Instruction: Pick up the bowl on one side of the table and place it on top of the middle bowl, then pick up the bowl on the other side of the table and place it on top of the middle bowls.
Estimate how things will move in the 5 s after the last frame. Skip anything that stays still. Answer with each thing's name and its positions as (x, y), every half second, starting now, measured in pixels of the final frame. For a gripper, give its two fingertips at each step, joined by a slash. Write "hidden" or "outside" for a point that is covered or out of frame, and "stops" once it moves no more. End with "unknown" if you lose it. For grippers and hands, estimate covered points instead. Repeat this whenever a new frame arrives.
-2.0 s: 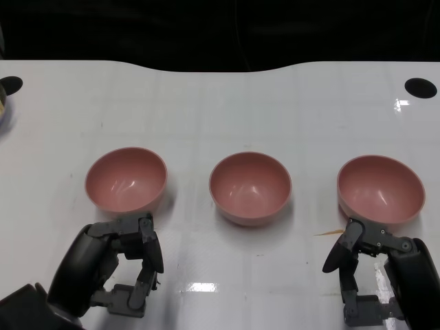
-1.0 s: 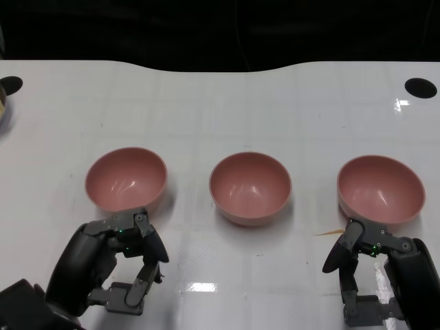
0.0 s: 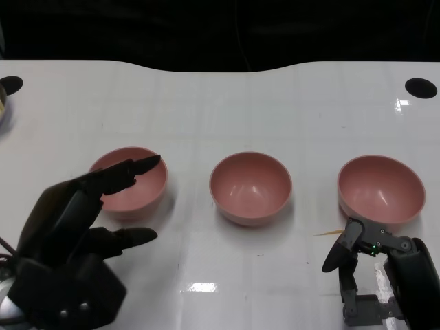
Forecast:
pink bowl: (126, 183) (126, 183) (124, 183) (136, 180) (153, 135) (189, 148) (225, 160) (254, 175) (250, 186) (251, 185) (252, 183)
left gripper: (157, 235)/(160, 157) (144, 231)/(156, 166) (128, 234)/(140, 197) (146, 223)/(154, 195) (165, 179)/(168, 151) (192, 192)/(204, 165) (219, 205)/(239, 179) (239, 220)/(267, 194) (246, 228)/(284, 176) (245, 244)/(281, 171) (239, 262)/(270, 180)
right gripper: (344, 258)/(323, 272) (343, 255)/(322, 269) (340, 253)/(319, 266) (340, 253)/(318, 267) (338, 252)/(316, 265) (338, 253)/(316, 267) (338, 255)/(316, 268) stops

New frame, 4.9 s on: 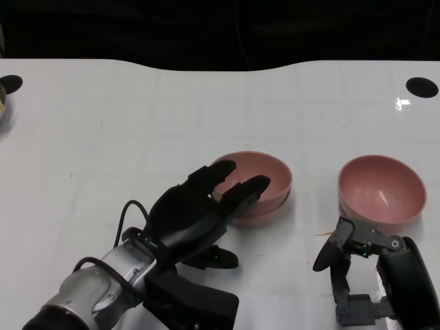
pink bowl: (381, 193) (381, 193) (381, 193) (381, 193) (381, 193) (381, 193) (381, 193) (381, 193) (382, 193) (381, 189) (346, 150)
left gripper: (239, 263)/(269, 180) (242, 262)/(273, 181) (243, 235)/(269, 149) (214, 230)/(236, 151) (168, 223)/(194, 210) (155, 233)/(174, 235) (142, 242)/(155, 261) (144, 247)/(156, 267) (145, 244)/(157, 264) stops
right gripper: (335, 257)/(314, 270) (335, 257)/(314, 270) (335, 257)/(313, 270) (335, 257)/(313, 270) (334, 258)/(313, 271) (338, 246)/(323, 230) (342, 234)/(333, 189) (362, 245)/(361, 174) (366, 244)/(361, 195) (367, 234)/(361, 205) (331, 197)/(327, 173)

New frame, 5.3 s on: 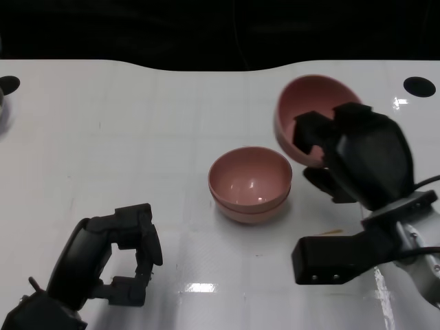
pink bowl: (320, 122) (266, 140) (254, 168) (248, 175) (249, 176) stops
left gripper: (148, 245)/(161, 265) (152, 250)/(164, 271) (162, 254)/(174, 275) (166, 257)/(179, 278) stops
right gripper: (303, 172)/(301, 150) (264, 188)/(254, 163) (259, 209)/(241, 172) (255, 209)/(227, 151) (254, 228)/(228, 166) (254, 243)/(229, 179) (251, 244)/(228, 177) (249, 239)/(229, 164) (258, 241)/(244, 163) (290, 243)/(278, 180) (333, 246)/(312, 232)

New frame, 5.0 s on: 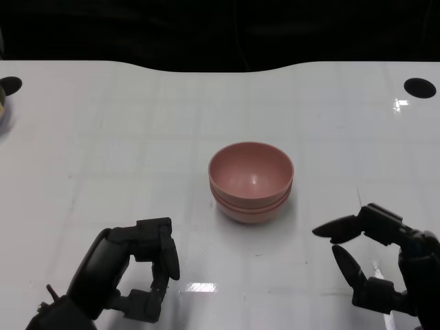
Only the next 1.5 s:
left gripper: (164, 259)/(177, 280) (155, 257)/(168, 278) stops
right gripper: (333, 246)/(312, 232) (349, 253)/(323, 260) (356, 258)/(333, 271) (353, 259)/(333, 273)

